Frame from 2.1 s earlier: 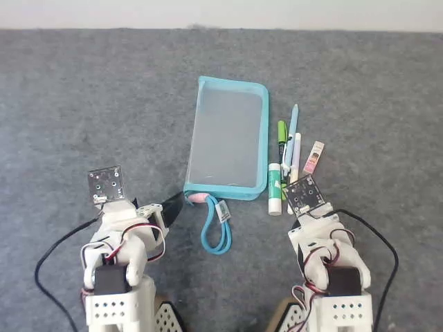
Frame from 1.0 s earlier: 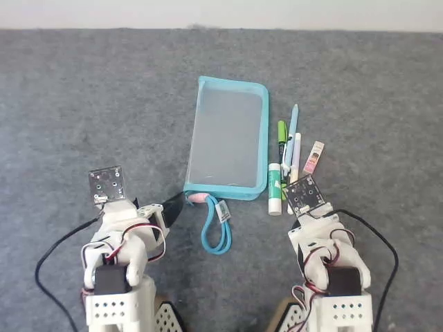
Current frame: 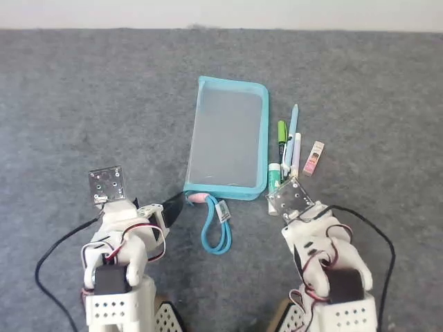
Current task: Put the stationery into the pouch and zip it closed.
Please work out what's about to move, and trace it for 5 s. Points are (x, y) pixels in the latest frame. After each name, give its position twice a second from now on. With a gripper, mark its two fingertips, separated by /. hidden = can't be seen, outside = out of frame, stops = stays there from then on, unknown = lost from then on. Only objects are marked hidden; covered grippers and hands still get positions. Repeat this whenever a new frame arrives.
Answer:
blue mesh zipper pouch: (228, 138) (228, 138) (229, 139) (231, 139) (232, 140) (234, 143) stops
green and white glue stick: (275, 189) (275, 189) hidden hidden hidden hidden hidden (286, 188) stops
right gripper: (291, 219)/(296, 216) (227, 201)/(234, 195) (233, 203)/(240, 197) (240, 205)/(246, 199) (244, 207)/(251, 201) (241, 214)/(251, 204) (236, 220)/(248, 206) (223, 220)/(235, 203) (222, 219)/(234, 203) (224, 221)/(236, 206) (225, 223)/(237, 207)

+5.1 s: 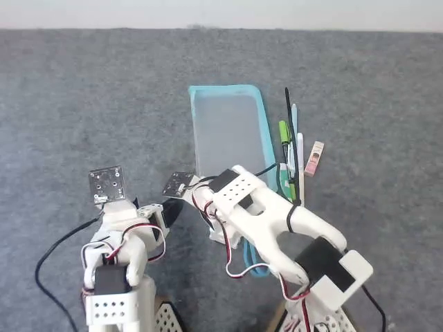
left gripper: (136, 198)/(183, 192) (136, 198)/(183, 192) (136, 198)/(183, 192) (136, 198)/(183, 192) (136, 198)/(183, 192) (136, 198)/(183, 192) (136, 198)/(183, 192) (136, 198)/(183, 192) (136, 198)/(183, 192) (138, 194)/(186, 188) (142, 183)/(191, 181)
right gripper: (226, 223)/(237, 207) (226, 222)/(236, 207) (221, 217)/(233, 203) (224, 216)/(232, 206) (237, 214)/(242, 207) (246, 212)/(252, 205) (239, 215)/(247, 206) (234, 215)/(243, 205) (239, 213)/(246, 206) (239, 208)/(244, 203) (234, 203)/(240, 199)

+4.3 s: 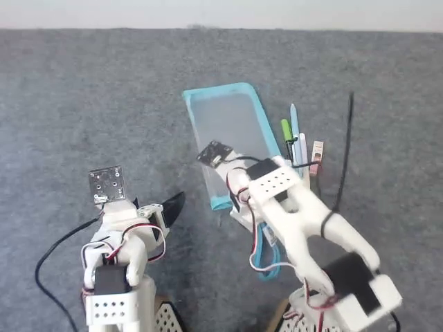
blue mesh zipper pouch: (237, 145) (236, 142) (235, 139) (234, 136) (234, 136) (233, 133) (231, 133) (230, 136) (228, 136) (227, 137) (224, 138)
left gripper: (136, 198)/(183, 192) (141, 187)/(189, 184) (145, 177)/(194, 176) (149, 167)/(199, 168) (126, 139)/(165, 139) (141, 155)/(179, 158) (158, 172)/(201, 178) (162, 168)/(202, 175) (169, 167)/(197, 171) (177, 165)/(191, 168) (176, 165)/(182, 165)
right gripper: (241, 210)/(246, 205) (236, 205)/(242, 200) (231, 201)/(237, 196) (226, 196)/(232, 192) (225, 194)/(230, 190) (222, 189)/(227, 186) (221, 190)/(227, 186) (219, 195)/(224, 191) (221, 199)/(227, 195) (224, 203)/(230, 199) (233, 201)/(238, 197)

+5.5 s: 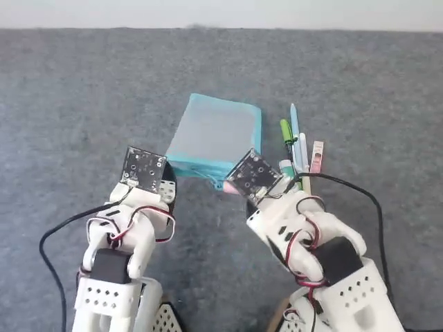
blue mesh zipper pouch: (216, 138) (206, 137) (196, 135) (192, 134) (191, 134) (189, 133) (183, 133) (183, 132) (186, 132) (189, 132) (190, 132)
left gripper: (163, 160)/(167, 161) (151, 159)/(156, 160) (143, 159)/(148, 159) (140, 159)/(145, 159) (140, 159)/(145, 159) (138, 159)/(143, 159) (132, 156)/(137, 156) (135, 152)/(140, 152) (141, 151)/(145, 151) (144, 151)/(149, 151) (146, 151)/(151, 151)
right gripper: (248, 196)/(253, 192) (264, 195)/(269, 191) (248, 203)/(267, 184) (221, 214)/(242, 187) (185, 228)/(201, 197) (171, 224)/(189, 194) (171, 211)/(193, 183) (173, 206)/(193, 175) (175, 204)/(195, 173) (178, 200)/(197, 175) (180, 194)/(199, 174)

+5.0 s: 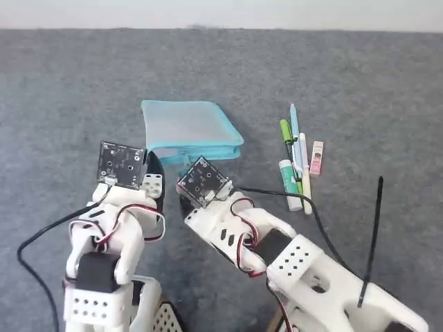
blue mesh zipper pouch: (190, 132) (188, 132) (185, 131) (180, 132) (180, 134) (179, 136) (176, 136) (183, 131) (189, 131) (192, 131) (193, 132)
left gripper: (146, 151)/(151, 151) (142, 150)/(147, 150) (138, 149)/(142, 149) (132, 149)/(137, 149) (136, 146)/(141, 146) (140, 142)/(145, 143) (134, 142)/(139, 143) (144, 149)/(149, 150) (146, 152)/(151, 153) stops
right gripper: (180, 194)/(199, 174) (175, 187)/(195, 168) (170, 182)/(189, 164) (166, 181)/(186, 163) (165, 185)/(188, 161) (163, 189)/(190, 158) (163, 185)/(182, 163) (204, 180)/(209, 176) (230, 180)/(236, 176) (245, 186)/(253, 177) (239, 205)/(260, 173)

